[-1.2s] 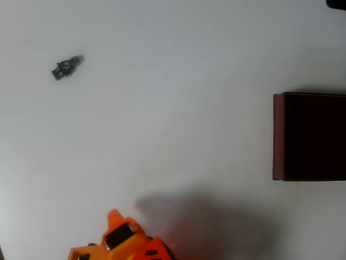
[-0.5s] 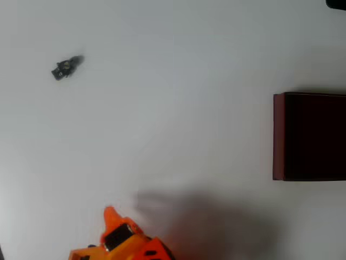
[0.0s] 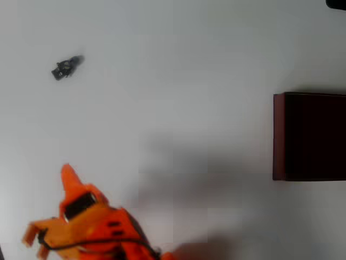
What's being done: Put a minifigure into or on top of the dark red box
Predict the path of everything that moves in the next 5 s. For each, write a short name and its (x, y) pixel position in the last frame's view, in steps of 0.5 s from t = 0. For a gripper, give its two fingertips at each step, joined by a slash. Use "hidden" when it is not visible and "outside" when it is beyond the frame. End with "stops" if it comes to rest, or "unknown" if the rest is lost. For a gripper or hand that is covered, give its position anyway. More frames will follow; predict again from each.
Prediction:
gripper: (84, 183)/(70, 167) (68, 133)/(57, 113) (51, 95)/(41, 77) (68, 80)/(57, 62) (70, 66)/(58, 50) (73, 67)/(60, 52) (84, 70)/(72, 55) (83, 72)/(72, 57) (84, 76)/(75, 64) (82, 76)/(78, 70) (83, 77)/(80, 72)

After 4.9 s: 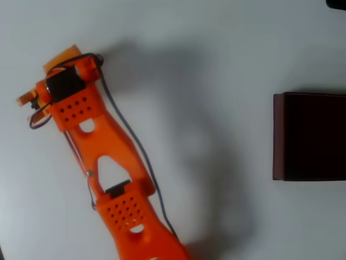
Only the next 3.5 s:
gripper: (83, 77)/(79, 72) (85, 77)/(82, 73) (118, 67)/(116, 61) (281, 104)/(284, 99) (341, 153)/(345, 150) (320, 163)/(329, 157) (189, 153)/(191, 143) (87, 220)/(83, 217)

